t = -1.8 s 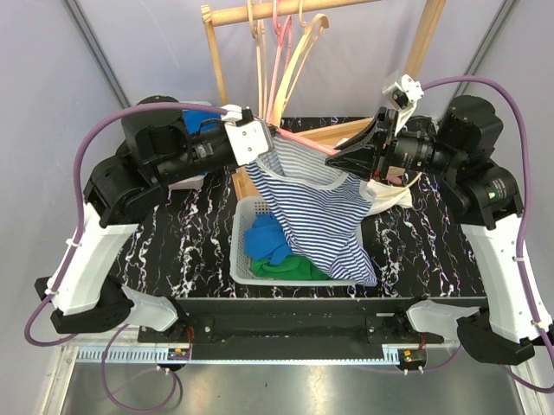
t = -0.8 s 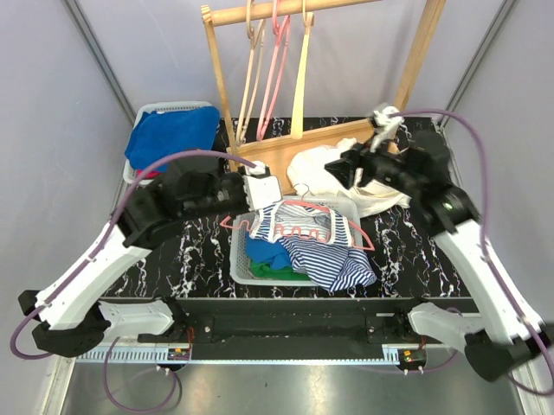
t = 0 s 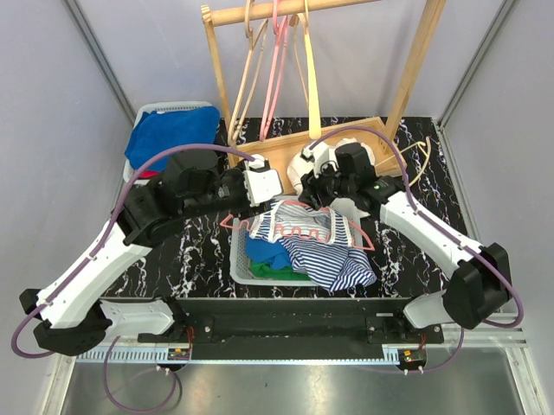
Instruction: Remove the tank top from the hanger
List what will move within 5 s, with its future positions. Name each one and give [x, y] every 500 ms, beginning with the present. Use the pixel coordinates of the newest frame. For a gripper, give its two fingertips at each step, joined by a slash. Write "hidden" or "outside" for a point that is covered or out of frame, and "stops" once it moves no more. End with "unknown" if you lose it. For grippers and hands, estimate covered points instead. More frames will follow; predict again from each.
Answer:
navy and white striped tank top: [315, 244] [315, 244] [315, 243] [307, 244] [305, 237] [292, 241] [292, 239] [289, 235] [294, 221] [288, 215] [283, 223]
pink hanger with wavy bar: [299, 222] [299, 222] [297, 223] [286, 214] [285, 202] [277, 204] [278, 198] [266, 196] [257, 177] [251, 174] [248, 185]
robot's left gripper: [269, 177]/[275, 200] [267, 171]/[275, 198] [266, 167]/[275, 195] [266, 166]/[275, 194] [270, 168]/[278, 199] [277, 164]/[283, 195] [274, 174]/[279, 197] [271, 179]/[271, 181] [257, 152]/[258, 154] [244, 150]/[245, 152] [242, 166]/[243, 168]
robot's right gripper: [301, 200]/[310, 191] [311, 213]/[320, 205] [317, 212]/[319, 209] [322, 201]/[322, 201] [315, 185]/[315, 185] [297, 185]/[297, 185] [301, 175]/[301, 175] [296, 169]/[298, 166] [321, 151]/[348, 133] [300, 181]/[326, 162] [300, 174]/[322, 162]

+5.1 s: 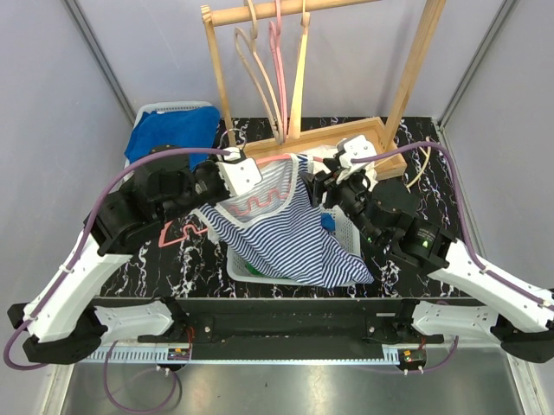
navy and white striped tank top: [282, 225] [281, 226] [282, 226] [292, 217] [287, 218] [278, 225] [281, 228] stops
robot's left gripper: [242, 167]/[243, 169] [244, 169]/[245, 171] [245, 170]/[246, 172] [241, 172]/[242, 174] [229, 173]/[230, 175] [224, 173]/[225, 175] [244, 174]/[245, 176] [245, 170]/[246, 172] [244, 170]/[245, 172] [242, 172]/[243, 174] [240, 173]/[241, 175]
robot's right gripper: [300, 172]/[322, 160] [286, 176]/[298, 168] [305, 164]/[305, 164] [354, 141]/[354, 141] [363, 144]/[363, 144] [364, 164]/[364, 164] [319, 170]/[328, 164] [312, 183]/[323, 176] [309, 187]/[324, 178] [304, 176]/[307, 175] [325, 169]/[325, 169]

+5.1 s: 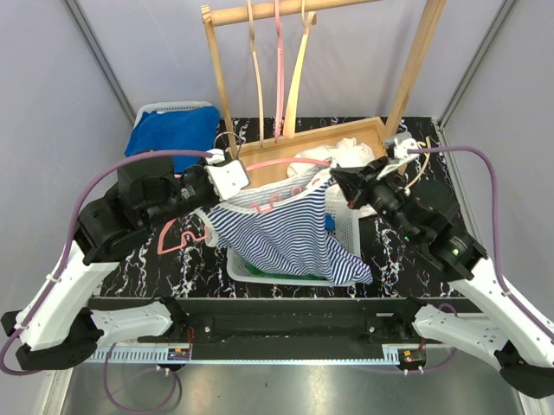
navy and white striped tank top: [285, 228] [289, 226] [289, 233] [291, 244] [293, 253] [293, 253] [295, 252] [292, 244] [296, 237] stops
pink hanger with wavy bar: [247, 191] [253, 188] [257, 190] [265, 203] [269, 213] [276, 219] [289, 213] [304, 213] [315, 205] stops
robot's left gripper: [240, 173]/[241, 175] [242, 170]/[243, 172] [246, 166]/[247, 168] [272, 172]/[273, 174] [272, 193]/[272, 196] [274, 197]/[274, 199] [273, 156]/[281, 201] [212, 158]/[239, 201] [250, 199]/[267, 235] [267, 200]/[279, 225] [273, 213]/[278, 224]
robot's right gripper: [333, 169]/[333, 169] [356, 175]/[356, 175] [340, 194]/[340, 194] [347, 207]/[363, 187] [324, 218]/[334, 191] [314, 211]/[314, 210] [325, 202]/[325, 202] [341, 209]/[341, 209] [364, 200]/[364, 200] [359, 198]/[359, 198] [358, 198]/[358, 198]

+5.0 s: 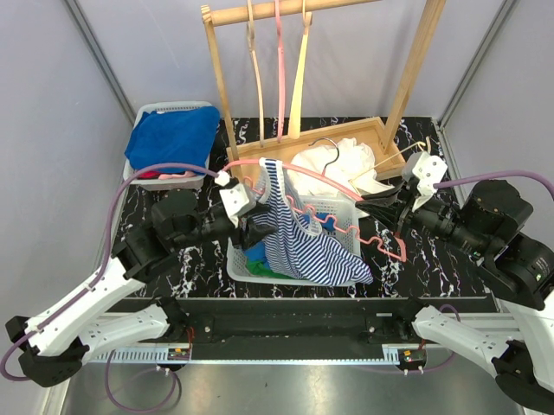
navy and white striped tank top: [299, 234] [298, 234] [300, 235] [299, 233] [292, 231] [257, 205] [248, 201] [277, 222] [293, 235] [293, 246] [287, 249]
pink hanger with wavy bar: [316, 202] [318, 203] [320, 206] [329, 214] [345, 225] [382, 200] [403, 180] [410, 170] [410, 163] [403, 159] [383, 130]
robot's left gripper: [271, 209]/[279, 228] [253, 199]/[271, 230] [266, 217]/[266, 217] [246, 196]/[246, 196] [225, 183]/[225, 183] [201, 134]/[201, 134] [256, 136]/[256, 136] [308, 157]/[308, 157] [318, 193]/[318, 193] [295, 206]/[295, 207] [273, 228]/[277, 258]
robot's right gripper: [358, 198]/[358, 198] [359, 199]/[359, 199] [363, 201]/[363, 201] [371, 210]/[371, 210] [386, 221]/[386, 221] [428, 211]/[428, 211] [438, 190]/[438, 190] [447, 175]/[447, 175] [436, 171]/[436, 171] [431, 167]/[431, 167] [394, 146]/[394, 146]

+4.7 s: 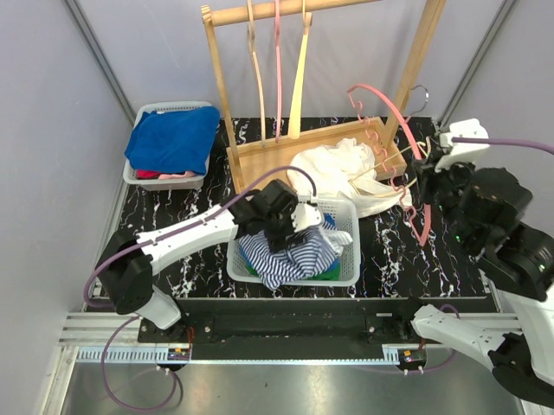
navy and white striped tank top: [293, 250] [284, 249] [279, 248] stops
pink hanger with wavy bar: [395, 156] [376, 115] [353, 80] [351, 65] [344, 59] [341, 58] [338, 59] [336, 60] [340, 59] [338, 59] [335, 61]
white perforated laundry basket: [293, 240] [287, 239] [282, 239] stops
robot's left gripper: [281, 220]/[287, 245] [265, 219]/[272, 248] [264, 162]/[281, 197] [245, 154]/[266, 191] [219, 153]/[246, 188] [220, 156]/[245, 191] [222, 156]/[248, 191] [226, 152]/[252, 187] [229, 147]/[254, 183] stops
robot's right gripper: [418, 160]/[418, 160] [388, 121]/[388, 121] [368, 81]/[368, 81] [373, 66]/[373, 66] [355, 57]/[355, 57] [351, 48]/[351, 48] [344, 57]/[344, 57] [342, 86]/[365, 78] [397, 105]/[431, 106] [431, 156]/[449, 175] [417, 179]/[425, 201]

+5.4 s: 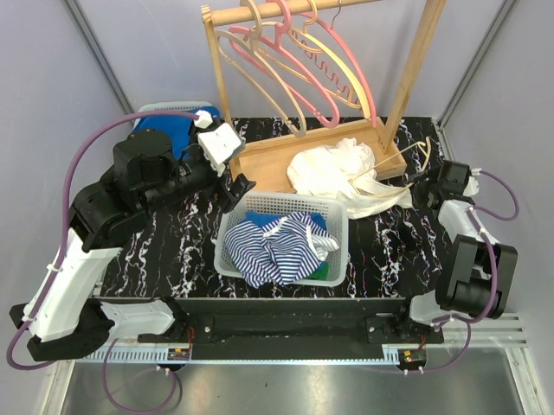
white tank top: [345, 177] [345, 177] [345, 177] [344, 178] [343, 178] [350, 173] [376, 159] [423, 153] [438, 169] [404, 200] [390, 220]
cream hanger with metal hook: [374, 176] [374, 176] [374, 176] [375, 176] [376, 176] [397, 145] [430, 85] [449, 48] [426, 72] [359, 136] [325, 166]
robot's left gripper: [230, 146]/[256, 182] [230, 146]/[256, 182] [232, 147]/[257, 182] [231, 147]/[257, 182] [231, 147]/[256, 182] [228, 147]/[254, 183] [229, 148]/[254, 184] [231, 147]/[256, 184] [229, 138]/[255, 176] [206, 94]/[239, 144] [294, 128]/[306, 176]
robot's right gripper: [411, 180]/[418, 201] [407, 189]/[412, 204] [404, 177]/[410, 191] [400, 190]/[405, 202] [398, 194]/[400, 198] [409, 178]/[409, 179] [450, 113]/[451, 114] [520, 23]/[523, 23] [468, 55]/[470, 54] [386, 116]/[387, 115] [352, 140]/[352, 139]

